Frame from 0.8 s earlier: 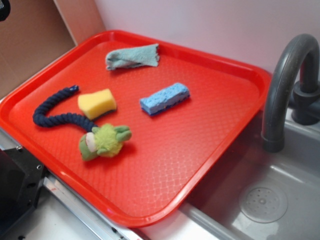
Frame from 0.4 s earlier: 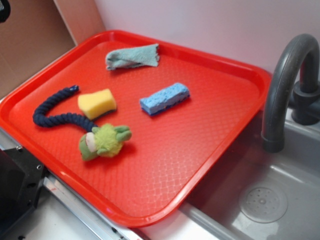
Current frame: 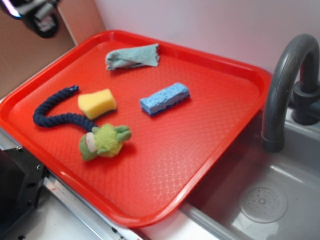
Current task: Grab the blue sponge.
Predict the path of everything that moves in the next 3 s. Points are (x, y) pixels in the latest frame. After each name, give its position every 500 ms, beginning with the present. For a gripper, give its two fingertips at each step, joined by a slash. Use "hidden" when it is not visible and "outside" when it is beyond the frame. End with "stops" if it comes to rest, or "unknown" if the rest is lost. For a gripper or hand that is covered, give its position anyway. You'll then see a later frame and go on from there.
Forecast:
blue sponge: (165, 99) (165, 99) (165, 99) (165, 99) (165, 99) (164, 99) (134, 61)
black robot gripper: (18, 19)/(47, 37) (85, 51)/(115, 71) (134, 77)/(165, 98) (148, 91)/(178, 113) (154, 97)/(182, 119) (158, 96)/(181, 115) (128, 58)/(151, 71)

